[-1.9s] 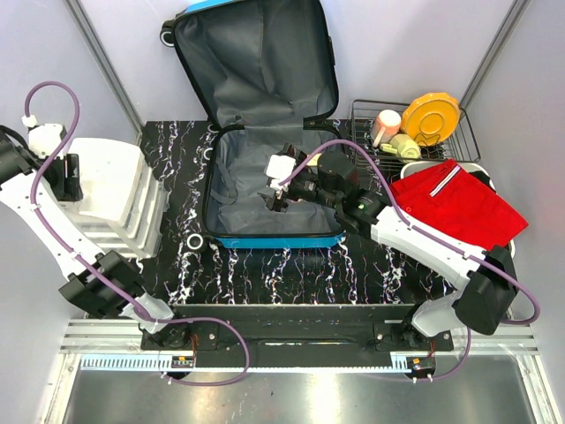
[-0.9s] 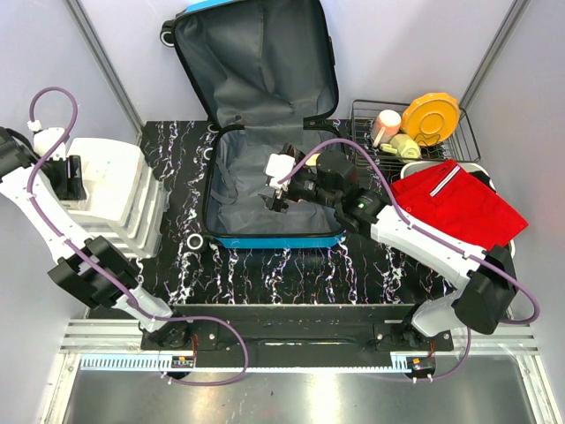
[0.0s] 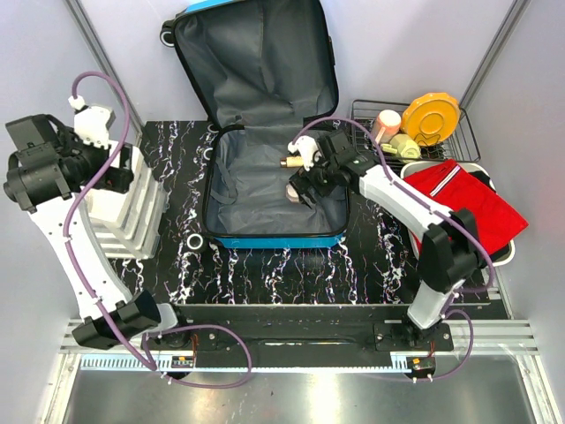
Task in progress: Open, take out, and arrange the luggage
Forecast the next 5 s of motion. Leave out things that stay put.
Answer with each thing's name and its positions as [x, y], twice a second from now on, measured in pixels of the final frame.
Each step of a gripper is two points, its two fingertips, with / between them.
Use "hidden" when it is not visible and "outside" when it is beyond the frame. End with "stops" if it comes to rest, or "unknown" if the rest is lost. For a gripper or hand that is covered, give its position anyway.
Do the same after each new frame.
round pink cosmetic jar: [297, 192] [297, 192] [295, 190] [287, 177] [261, 139] [258, 134] [256, 145] [253, 155] [251, 160] [249, 163] [248, 166]
left gripper: [99, 185]/[126, 189] [130, 200]/[157, 193] [137, 201]/[163, 194] [146, 196]/[172, 190] [166, 170]/[192, 180] [198, 144]/[225, 176] [222, 147]/[250, 182] [231, 148]/[258, 179] [234, 147]/[257, 177] [235, 149]/[255, 179] [237, 153]/[252, 183]
right gripper: [292, 183]/[312, 206] [282, 184]/[298, 201] [283, 185]/[298, 201] [278, 175]/[289, 183] [258, 145]/[265, 132] [255, 135]/[260, 127] [256, 146]/[261, 137] [254, 156]/[259, 147] [252, 159]/[257, 151] [253, 156]/[257, 148] [260, 143]/[260, 133]

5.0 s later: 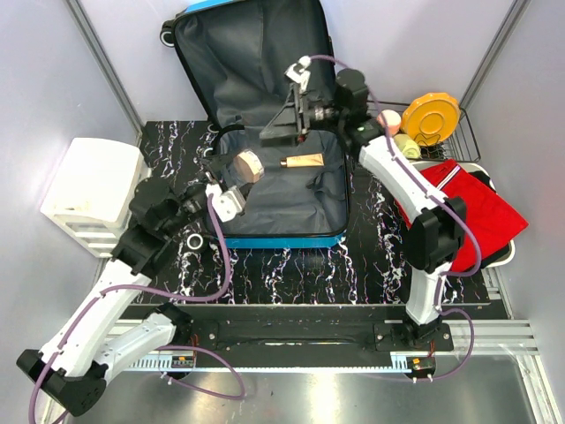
round pink cosmetic jar: [248, 166] [172, 172] hidden [97, 199] [99, 203] stops
beige cosmetic tube: [303, 161] [303, 161] [303, 161] [303, 161] [303, 161] [303, 161] [303, 161] hidden hidden [289, 167] [270, 182]
left gripper: [237, 153]/[252, 183] [168, 162]/[172, 187] [119, 198]/[134, 202] [93, 204]/[113, 206] [73, 194]/[99, 196] [106, 183]/[135, 185] [129, 183]/[156, 180] [139, 190]/[164, 186] [142, 193]/[168, 190] [172, 190]/[194, 189] [238, 184]/[252, 194]
right gripper: [260, 143]/[260, 133] [289, 123]/[287, 116] [290, 127]/[287, 120] [290, 131]/[288, 124] [291, 134]/[290, 127] [302, 145]/[315, 155] [288, 160]/[303, 168] [287, 165]/[300, 168] [288, 163]/[299, 166] [281, 165]/[290, 168] [265, 178]/[274, 176]

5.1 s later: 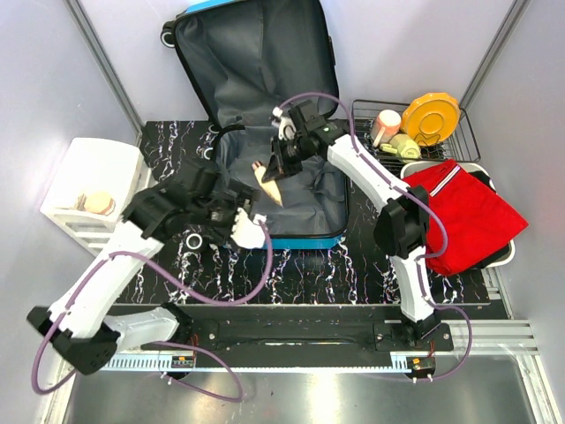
left gripper: [247, 183]/[260, 195] [267, 182]/[282, 195] [267, 176]/[288, 190] [263, 168]/[278, 177] [182, 142]/[197, 146] [103, 120]/[118, 120] [55, 120]/[66, 117] [57, 125]/[68, 123] [60, 129]/[71, 126] [67, 140]/[78, 136] [64, 143]/[83, 133]
right gripper: [263, 180]/[272, 178] [267, 190]/[276, 192] [269, 189]/[278, 192] [267, 187]/[281, 192] [276, 158]/[286, 155] [284, 134]/[289, 124] [284, 138]/[289, 127] [284, 141]/[290, 131] stops

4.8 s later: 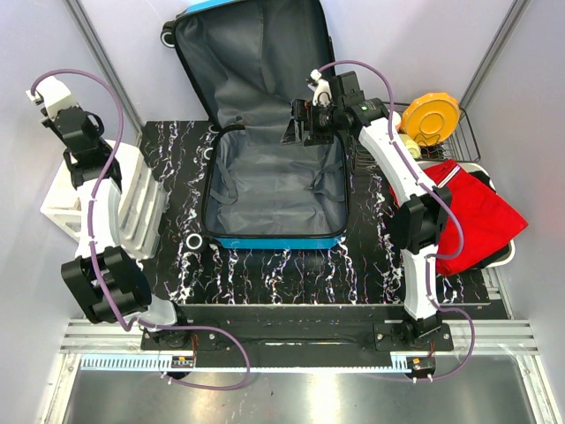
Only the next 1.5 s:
left gripper: [68, 141]/[79, 138] [58, 145]/[90, 126] [40, 149]/[96, 120] [57, 141]/[129, 134]

